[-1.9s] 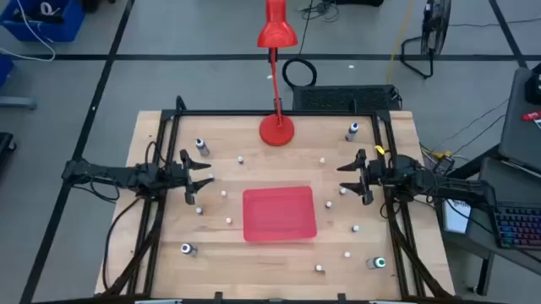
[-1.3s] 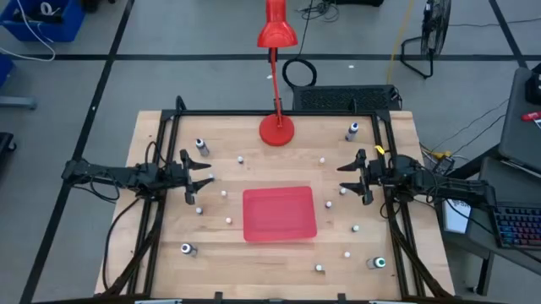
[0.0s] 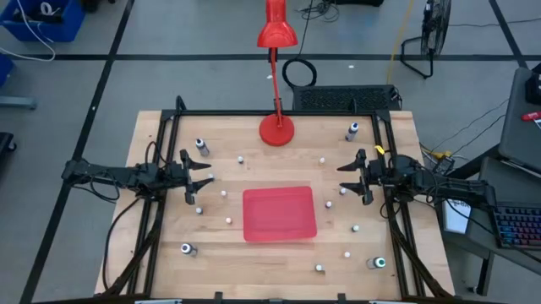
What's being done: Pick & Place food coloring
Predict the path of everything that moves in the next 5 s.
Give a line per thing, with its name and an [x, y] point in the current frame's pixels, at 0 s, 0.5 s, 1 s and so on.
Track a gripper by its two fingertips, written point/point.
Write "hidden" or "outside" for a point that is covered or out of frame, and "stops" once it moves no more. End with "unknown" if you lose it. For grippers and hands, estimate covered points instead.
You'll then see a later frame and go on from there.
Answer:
robot's right gripper: [339, 183]/[337, 170] [339, 183]/[337, 170] [339, 183]/[337, 170] [339, 183]/[337, 172] [339, 180]/[337, 173] [338, 174]/[338, 164] [353, 131]/[362, 121] [350, 114]/[361, 106] [353, 119]/[363, 113] [349, 132]/[359, 126] [346, 130]/[355, 124]

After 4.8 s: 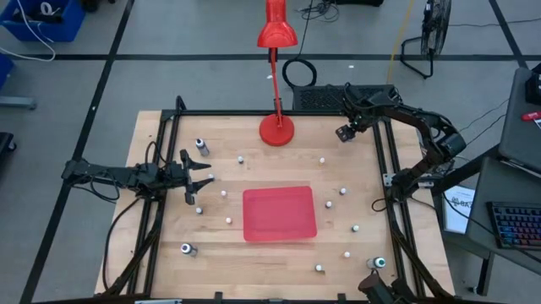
blue food coloring bottle: [352, 132] [352, 132] [352, 132] [352, 132] hidden hidden hidden hidden hidden hidden [304, 196]
robot's right gripper: [348, 132]/[357, 126] [346, 130]/[355, 124] [345, 131]/[354, 126] [348, 130]/[352, 126] [332, 143]/[336, 136] [303, 195]/[303, 188] [300, 197]/[300, 190] [301, 199]/[300, 192] [301, 202]/[301, 187] [315, 183]/[319, 166] [327, 147]/[337, 133]

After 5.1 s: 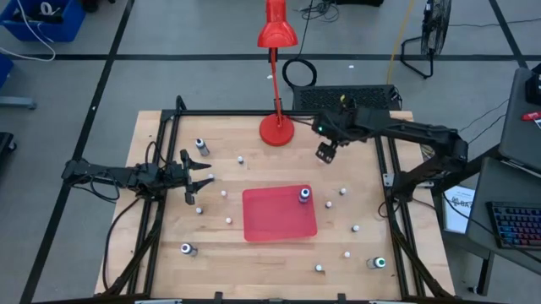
robot's right gripper: [324, 144]/[334, 131] [319, 156]/[327, 143] [317, 161]/[324, 149] [317, 165]/[323, 153] [316, 165]/[321, 156] [317, 162]/[320, 157] [316, 154]/[317, 152] [305, 183]/[306, 181] [297, 216]/[297, 213] [295, 224]/[294, 221] [298, 227]/[297, 224]

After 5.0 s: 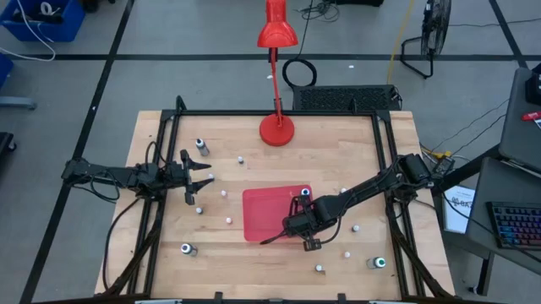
robot's right gripper: [298, 227]/[297, 224] [289, 219]/[289, 216] [289, 218]/[288, 213] [290, 217]/[289, 209] [350, 231]/[353, 225] [370, 244]/[377, 239] [371, 270]/[381, 266] [367, 269]/[376, 264] [363, 257]/[372, 251] [374, 261]/[383, 255] [372, 267]/[381, 262]

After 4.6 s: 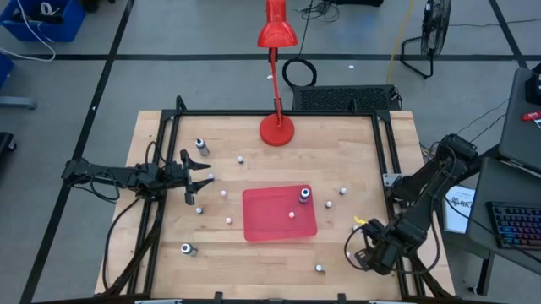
green food coloring bottle: hidden hidden hidden hidden [332, 246] [309, 216] hidden hidden hidden hidden hidden
robot's right gripper: [374, 262]/[384, 257] [369, 270]/[378, 265] [376, 271]/[382, 267] [366, 267]/[371, 263] [335, 249]/[338, 243] [313, 218]/[315, 211] [308, 225]/[309, 217] [311, 226]/[312, 218] [314, 229]/[314, 221] [316, 235]/[317, 224] [327, 229]/[329, 218]

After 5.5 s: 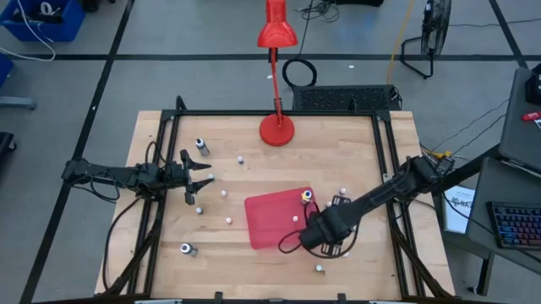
small white-capped bottle: [319, 269] hidden hidden hidden hidden hidden hidden [302, 234] hidden hidden hidden
robot's right gripper: [335, 231]/[337, 220] [323, 257]/[324, 247] [324, 269]/[323, 258] [321, 277]/[319, 267] [317, 276]/[314, 266] [317, 275]/[315, 268] [319, 277]/[318, 273] [299, 236]/[298, 232] [283, 196]/[282, 192] [283, 208]/[282, 205] [280, 211]/[279, 208]

